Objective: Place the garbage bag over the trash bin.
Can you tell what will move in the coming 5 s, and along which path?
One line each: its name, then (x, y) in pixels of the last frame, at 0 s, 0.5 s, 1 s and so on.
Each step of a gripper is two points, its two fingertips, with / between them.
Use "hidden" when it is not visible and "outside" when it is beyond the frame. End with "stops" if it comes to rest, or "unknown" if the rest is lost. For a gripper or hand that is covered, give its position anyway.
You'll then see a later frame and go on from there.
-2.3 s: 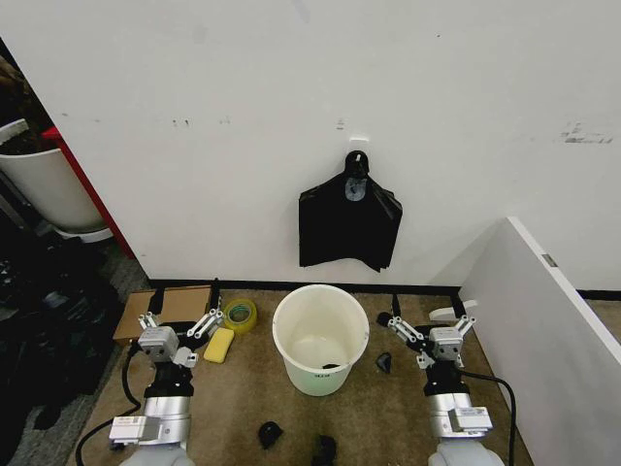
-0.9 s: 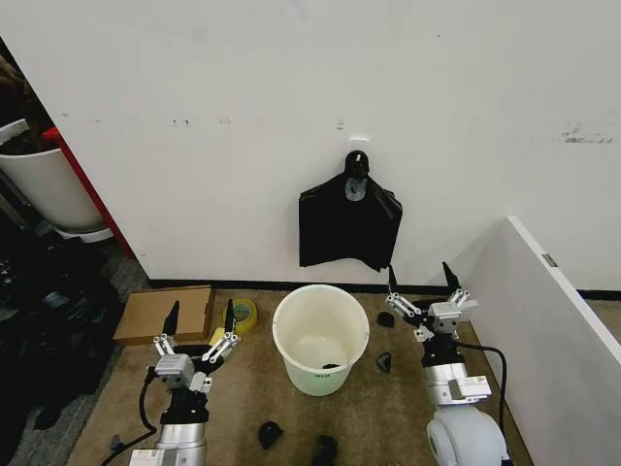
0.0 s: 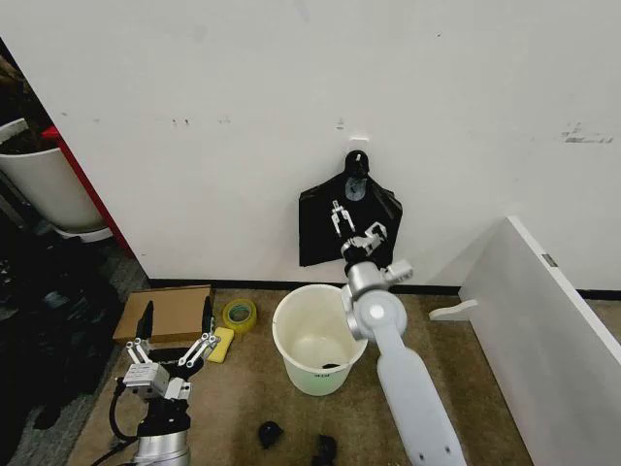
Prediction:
black garbage bag: (349, 220) (349, 220) (349, 220) (348, 221) (346, 223) (346, 229) (343, 234) (339, 240) (336, 242) stops
robot's left gripper: (153, 305)/(206, 301) (157, 308)/(208, 304) (154, 307)/(204, 303) (156, 303)/(205, 299) (162, 304)/(210, 301) (167, 303)/(214, 300) (166, 303)/(213, 299) (164, 300)/(211, 295) stops
robot's right gripper: (343, 222)/(333, 200) (364, 196)/(357, 175) (359, 188)/(356, 180) (353, 192)/(353, 192) (336, 241)/(335, 241) (337, 265)/(337, 265) (338, 281)/(338, 281) (334, 295)/(334, 295) (331, 308)/(331, 308) (325, 322)/(325, 322) (323, 339)/(323, 339)

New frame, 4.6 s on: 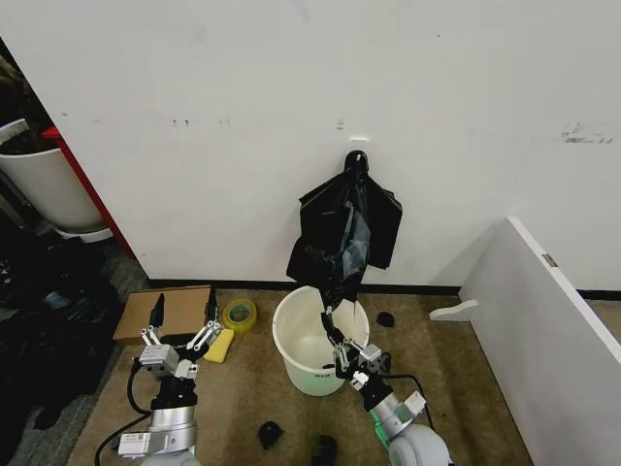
black garbage bag: (333, 245) (335, 247) (332, 251) (339, 246) (346, 241) stops
robot's left gripper: (164, 297)/(211, 293) (164, 296)/(211, 292) (168, 292)/(214, 288) (183, 278)/(228, 278) (181, 280)/(226, 279) (175, 282)/(221, 281) (171, 280)/(216, 279) (186, 274)/(229, 276) (232, 255)/(267, 271) (307, 241)/(329, 269) (320, 243)/(337, 264)
robot's right gripper: (325, 324)/(325, 324) (322, 341)/(322, 341) (320, 346)/(320, 346) (326, 302)/(325, 303) (343, 309)/(323, 321) (384, 266)/(352, 264) (378, 261)/(361, 259) (368, 255)/(367, 255) (367, 243)/(366, 243) (357, 245)/(356, 245) (356, 246)/(355, 246)

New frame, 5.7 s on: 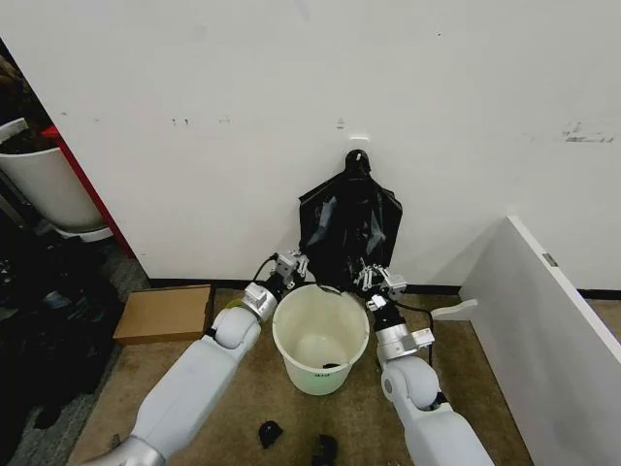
black garbage bag: (345, 238) (341, 247) (343, 259) (331, 270) (337, 294) (330, 318) (321, 337) (319, 341) (319, 339) stops
robot's left gripper: (313, 242)/(314, 242) (290, 253)/(291, 253) (295, 265)/(295, 265) (288, 257)/(288, 257) (307, 287)/(307, 287) (290, 327)/(290, 327) (269, 343)/(269, 343) (259, 341)/(259, 341) (258, 341)/(258, 341) (261, 341)/(263, 341) (224, 337)/(245, 338)
robot's right gripper: (361, 247)/(361, 247) (390, 287)/(390, 287) (406, 288)/(405, 288) (377, 282)/(377, 282) (381, 295)/(381, 295) (378, 347)/(378, 347) (371, 378)/(370, 378) (376, 366)/(376, 366) (377, 362)/(377, 362) (365, 364)/(363, 365) (385, 376)/(363, 382)

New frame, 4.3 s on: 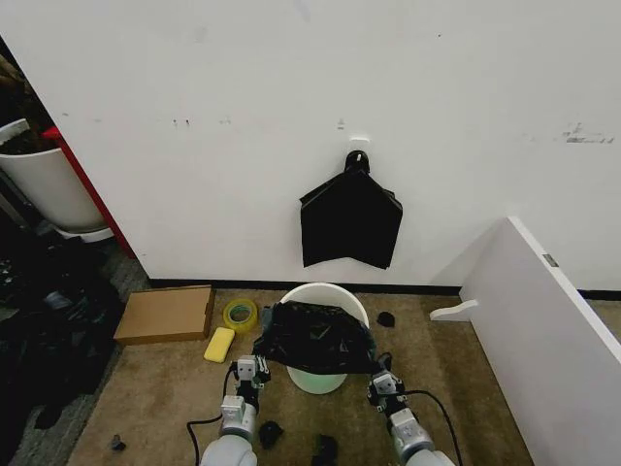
black garbage bag: (316, 339) (316, 339) (311, 341) (311, 341) (311, 341) (311, 341) (311, 340) (311, 340) (312, 345) (314, 353) (314, 356)
white trash bin: (320, 337) (319, 337) (320, 337) (320, 337) (320, 337) (321, 337) (324, 338) (327, 339) (331, 347) (335, 358) (336, 363)
robot's left gripper: (260, 342)/(260, 342) (246, 336)/(259, 336) (215, 338)/(248, 343) (217, 317)/(247, 338) (182, 300)/(222, 306) (173, 303)/(214, 305) (172, 311)/(213, 310) (168, 310)/(210, 309) (176, 312)/(219, 310) (170, 317)/(214, 314) (176, 320)/(219, 318)
robot's right gripper: (370, 360)/(370, 361) (374, 370)/(359, 374) (394, 372)/(359, 383) (377, 296)/(342, 309) (353, 273)/(327, 286) (352, 288)/(333, 300) (347, 298)/(341, 301) (360, 323)/(360, 323) (377, 343)/(377, 343) (378, 359)/(372, 355) (376, 333)/(350, 327)

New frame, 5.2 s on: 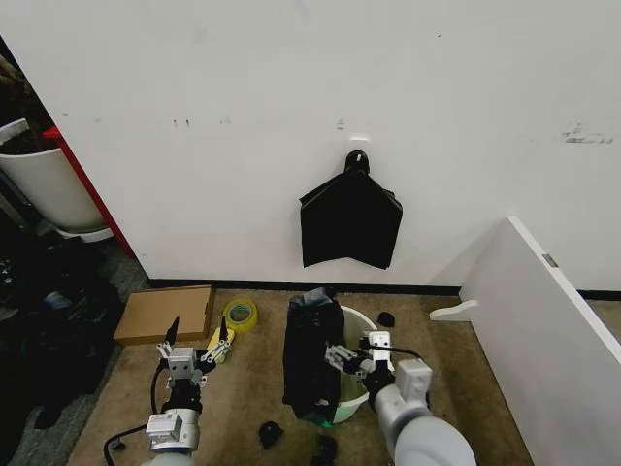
black garbage bag: (314, 356) (317, 356) (320, 359) (321, 360) (320, 360) (312, 361) (301, 354) (297, 331) (294, 308) (291, 290) (290, 295)
white trash bin: (336, 363) (336, 363) (336, 363) (336, 363) (334, 363) (326, 364) (314, 364) (305, 340) (296, 316) (288, 296) (286, 296)
robot's left gripper: (179, 321)/(222, 319) (198, 323)/(239, 323) (244, 331)/(280, 337) (270, 337)/(304, 343) (283, 353)/(314, 356) (284, 360)/(298, 360) (274, 357)/(274, 357) (275, 341)/(275, 341) (253, 303)/(253, 303) (244, 279)/(245, 279) (240, 280)/(240, 280)
robot's right gripper: (362, 332)/(328, 333) (360, 341)/(340, 342) (357, 341)/(356, 341) (353, 345)/(353, 345) (351, 344)/(351, 344) (349, 343)/(349, 343) (341, 326)/(340, 326) (365, 300)/(365, 300) (380, 309)/(380, 309) (326, 333)/(326, 333) (341, 316)/(341, 316)

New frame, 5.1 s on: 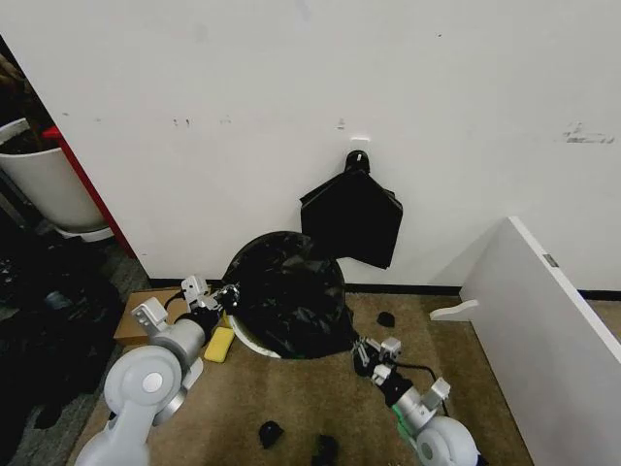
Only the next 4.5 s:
black garbage bag: (290, 296) (286, 294) (280, 276) (297, 284) (298, 285) (299, 287) (299, 292) (300, 291) (296, 294) (300, 301)
white trash bin: (285, 296) (279, 293) (278, 278) (293, 285) (296, 287) (298, 287) (299, 283) (303, 276) (294, 283) (300, 290)
robot's left gripper: (239, 279)/(239, 279) (233, 278)/(233, 278) (232, 283)/(232, 283) (247, 290)/(247, 290) (255, 293)/(255, 293) (255, 294)/(255, 293) (252, 289)/(253, 288) (258, 288)/(259, 288) (251, 291)/(251, 291) (255, 287)/(256, 287)
robot's right gripper: (340, 321)/(339, 321) (347, 320)/(345, 321) (386, 296)/(363, 298) (354, 309)/(327, 343) (332, 322)/(324, 337) (322, 334)/(322, 334) (315, 378)/(314, 378) (354, 345)/(354, 345) (410, 299)/(393, 307) (349, 298)/(327, 302)

